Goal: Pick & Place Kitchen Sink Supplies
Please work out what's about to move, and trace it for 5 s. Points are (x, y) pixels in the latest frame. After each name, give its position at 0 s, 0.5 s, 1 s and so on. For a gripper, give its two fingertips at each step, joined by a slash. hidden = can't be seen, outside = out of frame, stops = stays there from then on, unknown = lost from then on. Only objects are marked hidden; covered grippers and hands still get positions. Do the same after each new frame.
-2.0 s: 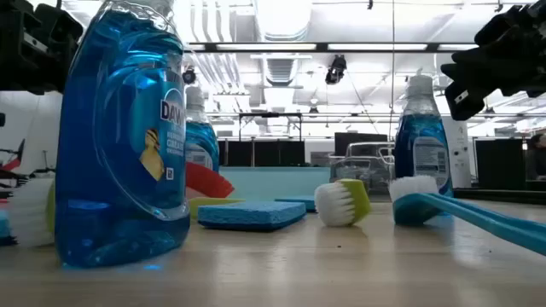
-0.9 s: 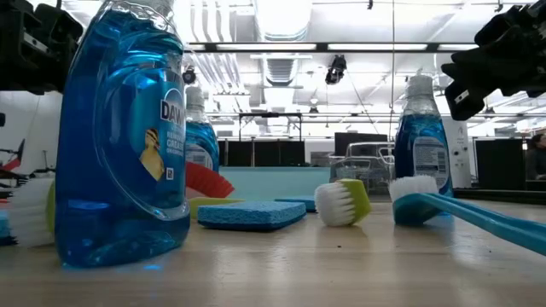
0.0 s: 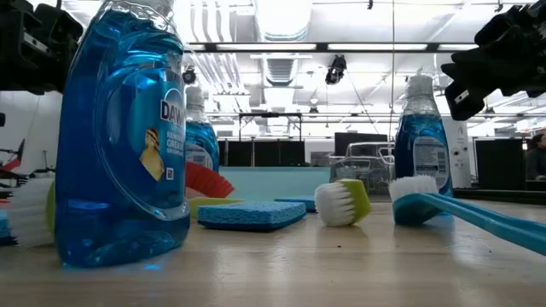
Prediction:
robot's right gripper: (451, 61)/(444, 68) (452, 28)/(443, 39) (421, 41)/(419, 49) outside outside outside/(382, 5) (379, 26)/(410, 44) (392, 52)/(424, 63) (402, 70)/(434, 78) (411, 91)/(439, 96) (416, 95)/(433, 100)

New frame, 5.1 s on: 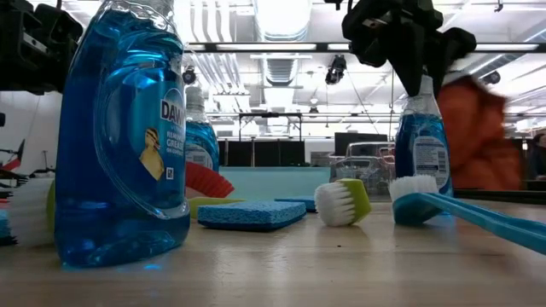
blue dish soap bottle: (423, 151) (418, 142) (366, 94) (327, 62) (339, 76) (367, 105) (376, 125) (383, 141) (383, 151) (383, 161) (382, 168)
robot's right gripper: (417, 96)/(431, 99) (412, 84)/(425, 88) (368, 33)/(382, 42) (339, 16)/(350, 26) (352, 47)/(362, 53) (370, 77)/(380, 80) (375, 98)/(385, 100) (378, 114)/(388, 114) (379, 123)/(390, 123) (378, 134)/(388, 134) (377, 138)/(389, 138)

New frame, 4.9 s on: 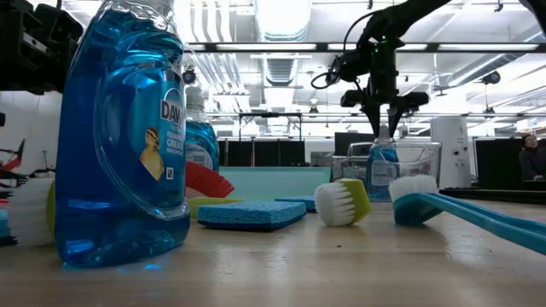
blue dish brush: (479, 215) (479, 215) (479, 215) (479, 215) (479, 215) (479, 215) (479, 215) (479, 215) (479, 215) (480, 214) (492, 205)
robot's right gripper: (378, 138)/(388, 138) (375, 138)/(391, 138) (369, 130)/(387, 132) (335, 94)/(352, 100) (312, 58)/(329, 69) (320, 45)/(345, 59) (371, 63)/(408, 79) (421, 113)/(479, 132) (432, 211)/(493, 223) (459, 215)/(487, 221) (435, 183)/(436, 184)

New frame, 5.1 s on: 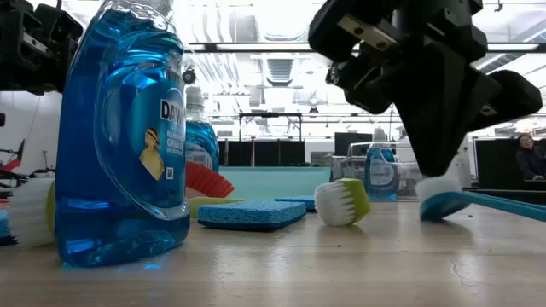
blue dish brush: (495, 203) (497, 203) (497, 203) (479, 185) (458, 162) (389, 111) (293, 56) (265, 55) (266, 71) (266, 110) (266, 149)
robot's right gripper: (433, 174)/(433, 174) (484, 174)/(494, 176) (472, 200)/(509, 201) (488, 221)/(512, 221) (471, 203)/(479, 204) (333, 108)/(339, 113) (266, 45)/(271, 50) (259, 51)/(261, 53) (266, 58)/(268, 57) (258, 113)/(259, 111) (258, 152)/(259, 151)

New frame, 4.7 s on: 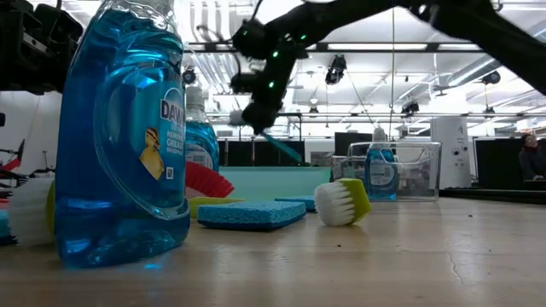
blue dish brush: (265, 136) (267, 160) (269, 171) (269, 179) (269, 181) (269, 186) hidden hidden hidden hidden hidden
robot's right gripper: (256, 134)/(257, 132) (261, 161)/(261, 159) (262, 168)/(262, 166) (270, 182)/(270, 181) (265, 181)/(266, 178) (266, 162)/(267, 158) (270, 128)/(271, 129) (288, 87)/(285, 93) (286, 84)/(290, 93) (334, 129)/(348, 139) (350, 155)/(364, 161)

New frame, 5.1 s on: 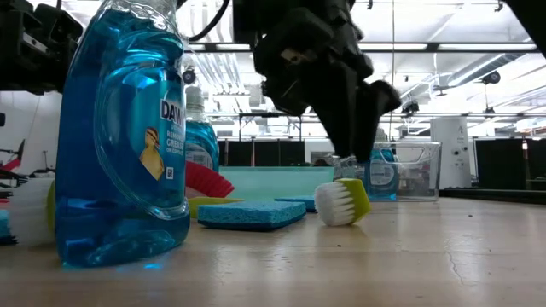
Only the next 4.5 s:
green dish brush with white bristles: (342, 202) (342, 202) (342, 202) (344, 201) (340, 172) (321, 115) (295, 84) (270, 79) (261, 78) (278, 92)
robot's right gripper: (351, 155)/(367, 160) (318, 158)/(341, 160) (321, 194)/(348, 195) (336, 217)/(353, 218) (326, 201)/(329, 202) (312, 121)/(314, 122) (271, 89)/(272, 90) (262, 89)/(263, 89) (252, 74)/(252, 75) (276, 98)/(277, 99)

